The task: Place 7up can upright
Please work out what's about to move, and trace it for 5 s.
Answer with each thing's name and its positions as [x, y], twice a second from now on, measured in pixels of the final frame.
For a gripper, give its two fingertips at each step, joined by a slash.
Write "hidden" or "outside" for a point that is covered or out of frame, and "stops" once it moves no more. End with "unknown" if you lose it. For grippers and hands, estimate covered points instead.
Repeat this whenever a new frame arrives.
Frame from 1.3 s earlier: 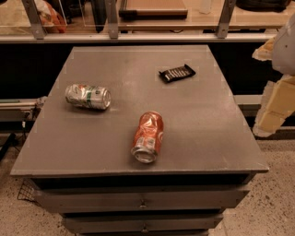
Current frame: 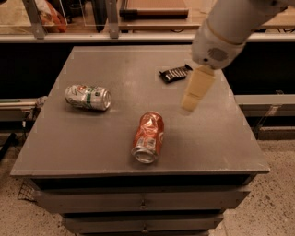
silver and green 7up can: [88, 97] [88, 97] [88, 97] [88, 97] [88, 97] [88, 97] [88, 97] [88, 97] [88, 97] [90, 96] [94, 94]
robot gripper with yellow fingers: [185, 112]/[190, 60] [170, 107]/[178, 57] [155, 101]/[166, 53] [130, 101]/[145, 56] [108, 100]/[127, 58] [89, 98]/[112, 60] [77, 100]/[101, 65] [65, 110]/[91, 73] [60, 116]/[86, 77] [72, 111]/[90, 80] [82, 104]/[92, 85]

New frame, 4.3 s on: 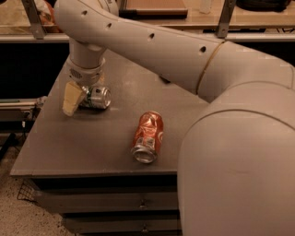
silver and green 7up can: [88, 97] [93, 95] [103, 78] [117, 54] [135, 45] [158, 46] [191, 55] [214, 65] [218, 71] [213, 74] [211, 77]
robot gripper with yellow fingers: [68, 113]/[89, 78] [78, 106]/[91, 83] [90, 88]/[100, 68] [102, 64]/[111, 44] [119, 54]/[127, 35] [142, 54]/[149, 35] [178, 62]/[185, 41] [201, 72]/[209, 52] [207, 78]/[215, 58] [203, 80]/[211, 62] [202, 81]/[210, 65]

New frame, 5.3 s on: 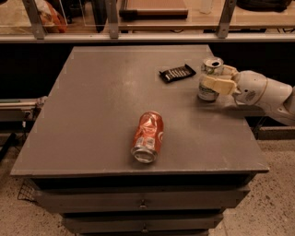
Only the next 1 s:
robot gripper with yellow fingers: [202, 81]/[210, 67] [206, 90]/[217, 70] [223, 107]/[235, 71]

